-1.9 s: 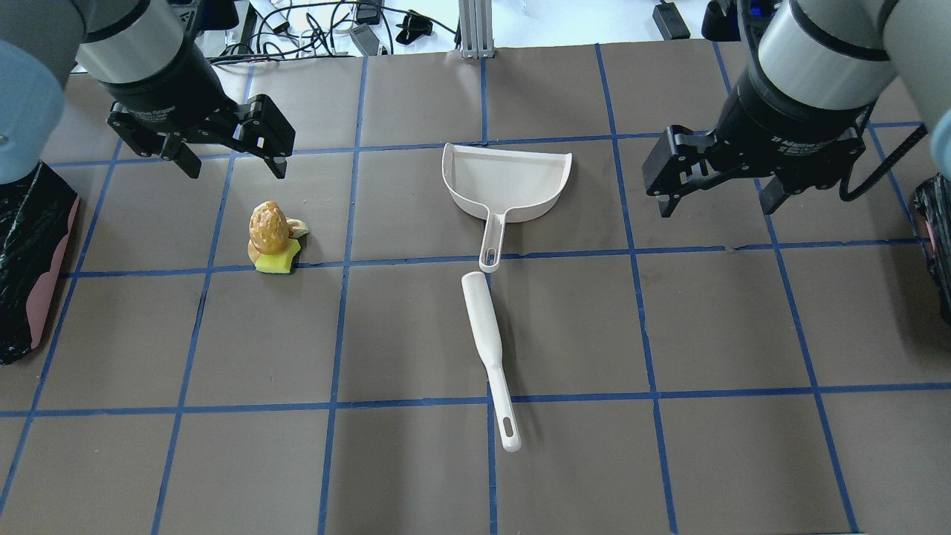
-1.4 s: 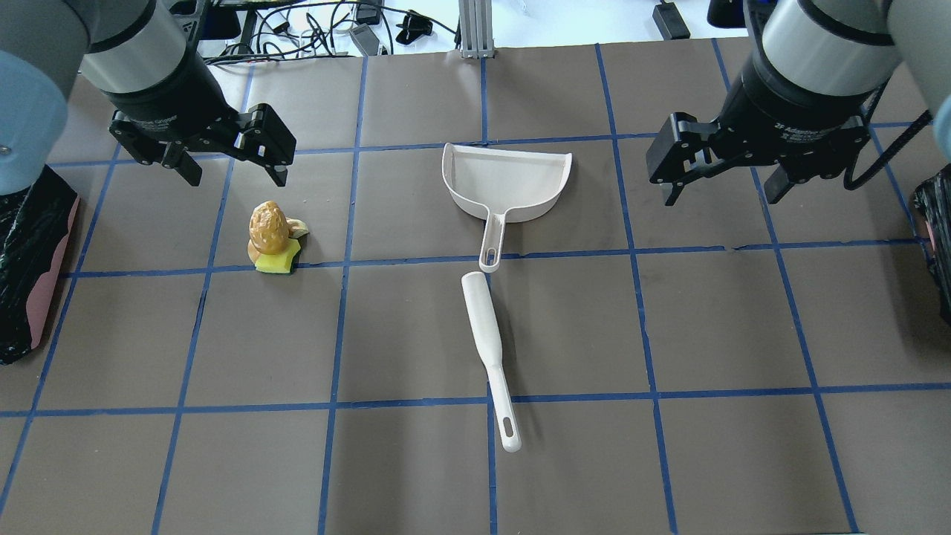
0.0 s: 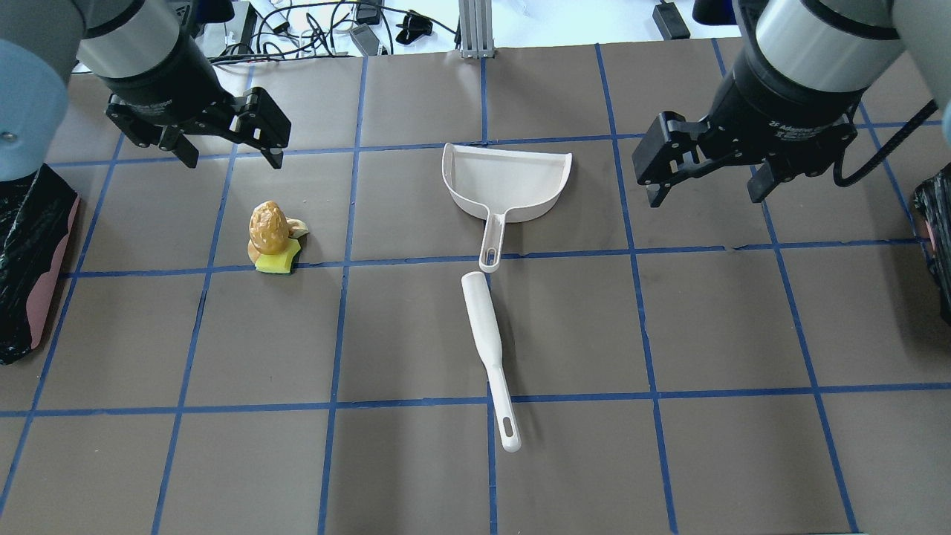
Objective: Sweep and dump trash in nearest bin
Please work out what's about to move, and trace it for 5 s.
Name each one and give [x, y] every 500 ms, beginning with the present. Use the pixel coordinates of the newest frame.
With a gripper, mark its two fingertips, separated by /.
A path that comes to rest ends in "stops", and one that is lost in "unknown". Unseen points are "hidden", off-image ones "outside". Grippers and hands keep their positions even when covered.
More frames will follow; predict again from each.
white dustpan: [505, 193] [505, 193] [505, 193] [505, 193] [505, 193] [505, 193] [505, 193] [511, 192] [520, 180] [448, 125] [325, 93]
robot's left gripper: [201, 164]/[278, 165] [265, 151]/[334, 155] [351, 155]/[413, 155] [419, 180]/[477, 180] [450, 206]/[506, 207] [467, 226]/[521, 232] [473, 237]/[521, 245] [487, 250]/[516, 255] [488, 240]/[508, 244] [402, 175]/[422, 182] [262, 135]/[281, 144]
robot's right gripper: [654, 199]/[747, 196] [638, 187]/[727, 183] [625, 161]/[714, 160] [670, 123]/[780, 119] [697, 204]/[817, 195] [685, 195]/[799, 187] [659, 149]/[764, 144] [641, 262]/[738, 251] [631, 404]/[724, 399] [550, 433]/[635, 435] [475, 397]/[545, 393]

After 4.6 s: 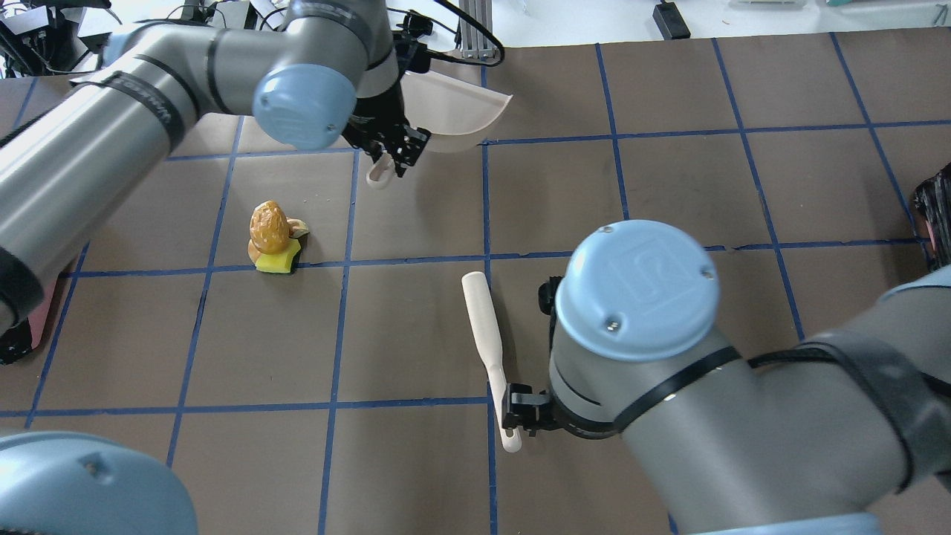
white dustpan: [434, 116] [307, 89] [207, 112] [153, 162] [118, 211] [139, 227] [156, 236] [171, 242] [175, 247] stops
white hand brush: [490, 358] [490, 358] [490, 358] [490, 358] [490, 358] [490, 358] [490, 358] [490, 355] [484, 321] [437, 288] [358, 276]
robot's left gripper: [383, 167]/[402, 173] [242, 133]/[261, 142] [118, 149]/[132, 162] [30, 178]/[33, 194] [12, 213]/[8, 231] [44, 229]/[39, 246] [72, 224]/[66, 241] [89, 223]/[82, 239] [90, 231]/[82, 247] [97, 229]/[89, 245] [90, 227]/[81, 242]
robot's right gripper: [535, 427]/[618, 429] [471, 394]/[540, 388] [476, 413]/[539, 396] [474, 416]/[536, 400] [471, 419]/[533, 404] [473, 424]/[531, 409] [476, 424]/[528, 410] [493, 419]/[510, 415] [471, 379]/[489, 382] [406, 341]/[422, 347] [322, 322]/[336, 331]

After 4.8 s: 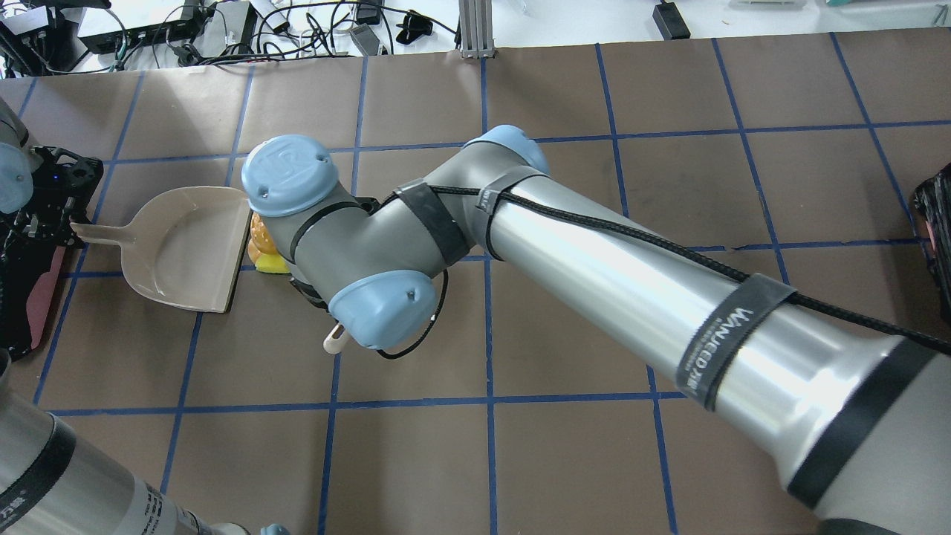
white hand brush: [373, 269] [323, 292] [293, 300] [266, 306] [253, 300] [236, 295] [205, 297] [187, 295] [195, 282] [232, 263] [273, 256]
golden brown bread roll: [269, 227] [269, 227] hidden hidden hidden [235, 213] [230, 214] [244, 230] [262, 264] [264, 276] [262, 278]
yellow sponge piece: [276, 259] hidden hidden hidden hidden [212, 241] [193, 236] [178, 232] hidden hidden hidden
robot's right gripper: [344, 322]/[359, 329] [286, 334]/[298, 345] [245, 340]/[255, 351] [221, 342]/[232, 352] [212, 349]/[226, 356] [210, 351]/[227, 353] [193, 363]/[211, 360] [161, 370]/[181, 368] [146, 350]/[166, 352] [195, 296]/[212, 304] [221, 295]/[233, 305]

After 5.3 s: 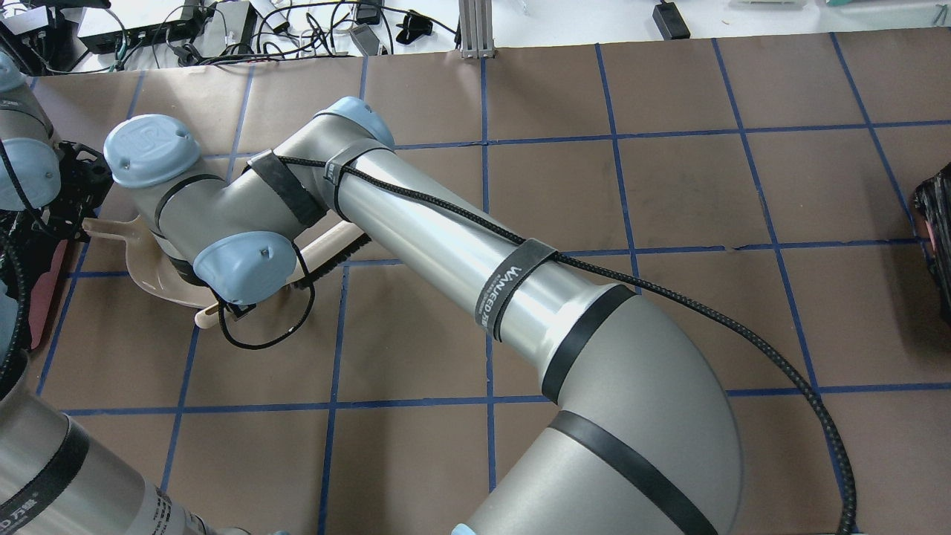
white dustpan: [178, 245] [178, 245] [178, 245] [178, 245] [178, 245] [178, 245] [178, 245] [154, 228] [127, 209] [50, 181] [4, 180]
white hand brush: [284, 269] [265, 286] [235, 286] [221, 280] [207, 274] [215, 255] [282, 223] [367, 268] [454, 321] [486, 351] [489, 357]
golden brown bread roll: hidden hidden [241, 220] hidden hidden hidden [195, 247] [172, 231] [147, 214] [73, 188] hidden
yellow sponge piece: hidden hidden hidden hidden [162, 245] [162, 245] [162, 245] [139, 233] [113, 220] [36, 199] hidden
pale croissant: hidden hidden hidden hidden hidden hidden [202, 217] [178, 199] [151, 180] [74, 152] hidden
robot's left gripper: [96, 223]/[87, 238] [95, 223]/[86, 238] [94, 223]/[86, 238] [94, 223]/[86, 238] [94, 223]/[86, 238] [95, 224]/[87, 239] [96, 224]/[88, 239] [103, 214]/[95, 230] [59, 206]/[53, 223] outside outside
robot's right gripper: [230, 303]/[239, 315] [213, 318]/[223, 330] [195, 334]/[210, 341] [190, 335]/[207, 339] [189, 335]/[206, 336] [198, 320]/[216, 322] [262, 287]/[279, 289] [367, 307]/[385, 308] [456, 383]/[474, 382] [480, 413]/[498, 412] [482, 419]/[500, 418]

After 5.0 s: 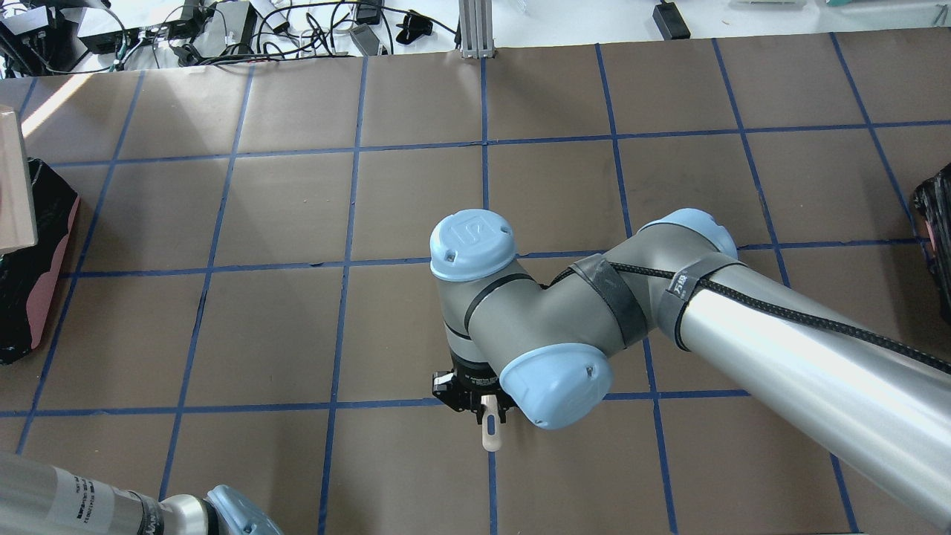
white dustpan: [4, 180] hidden hidden hidden hidden hidden hidden hidden [33, 56] [128, 42] [265, 41]
robot's left gripper: outside outside outside outside outside outside outside outside outside [0, 45]/[8, 66] [192, 90]/[208, 102]
robot's right gripper: [482, 418]/[500, 418] [482, 420]/[500, 419] [480, 417]/[497, 418] [479, 416]/[497, 417] [480, 414]/[497, 415] [476, 408]/[500, 409] [468, 401]/[515, 402] [464, 350]/[520, 347] [464, 277]/[541, 273] [483, 211]/[573, 205] [583, 162]/[672, 149]

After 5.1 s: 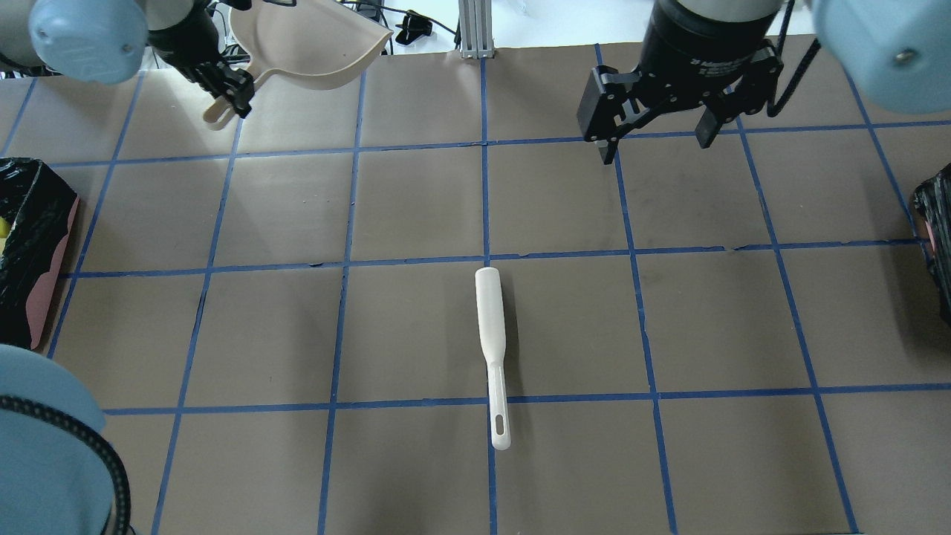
white dustpan: [300, 45] [397, 96] [456, 151] [471, 168] [485, 183] [490, 186] [492, 188] [495, 190] stops
robot's left gripper: [228, 103]/[246, 112] [356, 162]/[377, 165] [420, 209]/[440, 210] [450, 231]/[470, 233] [459, 243]/[479, 244] [465, 246]/[485, 247] [473, 249]/[493, 249] [479, 252]/[499, 252] [482, 254]/[507, 253] [459, 235]/[516, 231] [343, 162]/[403, 157]
robot's right gripper: [605, 156]/[694, 142] [655, 151]/[741, 132] [660, 153]/[747, 135] stops

